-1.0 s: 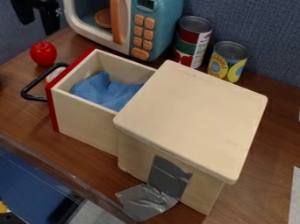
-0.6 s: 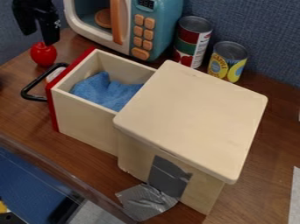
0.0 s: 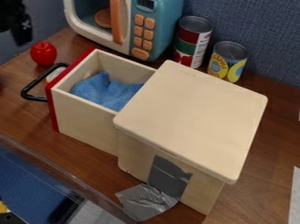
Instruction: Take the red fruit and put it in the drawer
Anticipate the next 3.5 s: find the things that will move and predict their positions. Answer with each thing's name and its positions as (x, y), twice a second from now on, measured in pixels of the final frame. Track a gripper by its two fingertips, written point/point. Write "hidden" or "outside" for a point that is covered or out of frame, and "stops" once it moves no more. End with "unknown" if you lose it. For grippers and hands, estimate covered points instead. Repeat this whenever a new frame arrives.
dark red toy fruit: hidden hidden hidden hidden hidden (0, 58) (31, 43) (72, 41)
black robot gripper: (2, 31)/(22, 45) outside outside outside (0, 64)/(4, 76) (0, 55)/(10, 66) (23, 39)/(45, 51) (62, 38)/(88, 53)

